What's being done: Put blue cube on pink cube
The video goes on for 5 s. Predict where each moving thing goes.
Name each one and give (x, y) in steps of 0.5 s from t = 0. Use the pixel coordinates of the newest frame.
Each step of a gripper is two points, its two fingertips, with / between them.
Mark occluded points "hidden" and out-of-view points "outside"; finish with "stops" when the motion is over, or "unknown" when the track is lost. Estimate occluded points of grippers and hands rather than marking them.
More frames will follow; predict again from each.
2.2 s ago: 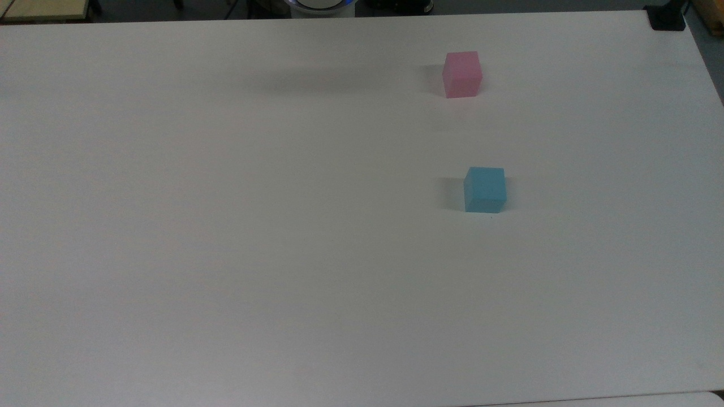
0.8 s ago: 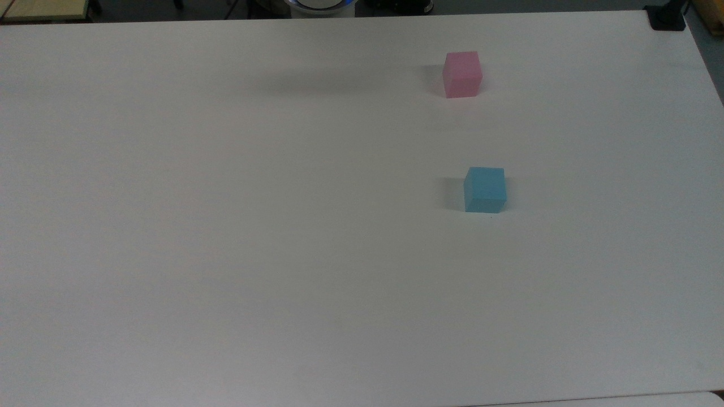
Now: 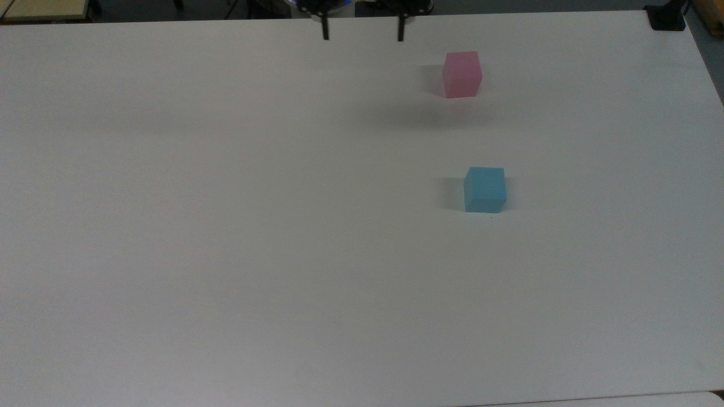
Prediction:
blue cube: (485, 190) (485, 190) (485, 190) (485, 190) (485, 190) (485, 190) (483, 193) (490, 190) (500, 141) (500, 78) (498, 45)
black robot gripper: (326, 38)/(400, 41) (396, 67)/(470, 67) (438, 91)/(509, 90) (452, 147)/(512, 147) (458, 176)/(513, 177) (456, 183)/(509, 184) (460, 191)/(504, 187) (470, 189)/(512, 182) (477, 141)/(525, 131) (475, 79)/(528, 67) (474, 46)/(526, 32)

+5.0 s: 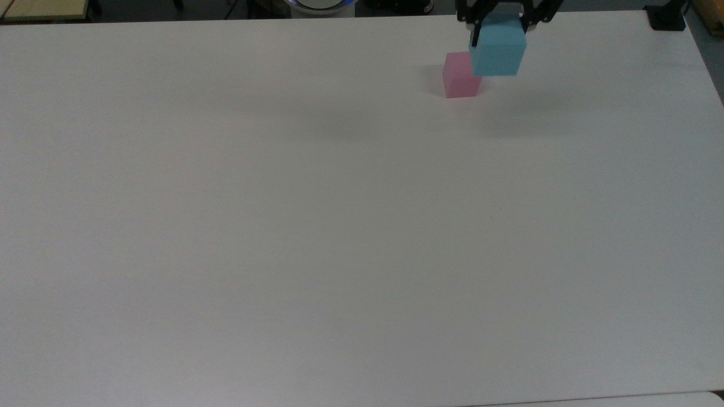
blue cube: (498, 44) hidden hidden (468, 3) (464, 18) (466, 23) (468, 36) (470, 47) (471, 50) stops
black robot gripper: (474, 45)/(526, 32) outside outside (450, 5)/(491, 0) (446, 19)/(485, 10) (448, 24)/(487, 15) (451, 37)/(489, 27) (453, 47)/(490, 37) (453, 50)/(491, 40) (449, 51)/(492, 44) (447, 36)/(498, 34)

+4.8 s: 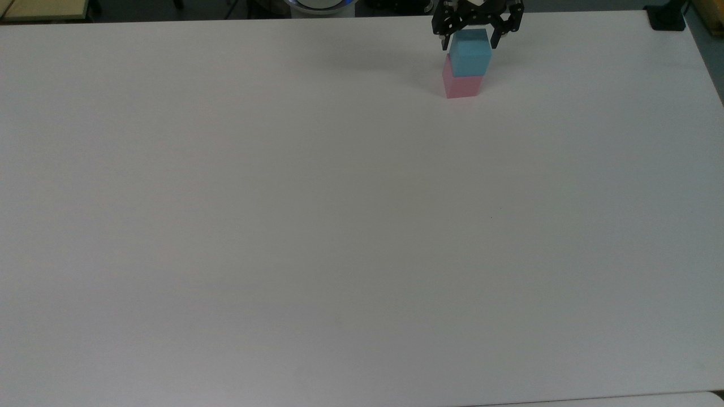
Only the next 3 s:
black robot gripper: (445, 50)/(494, 47) (450, 18)/(503, 18) outside outside outside outside outside

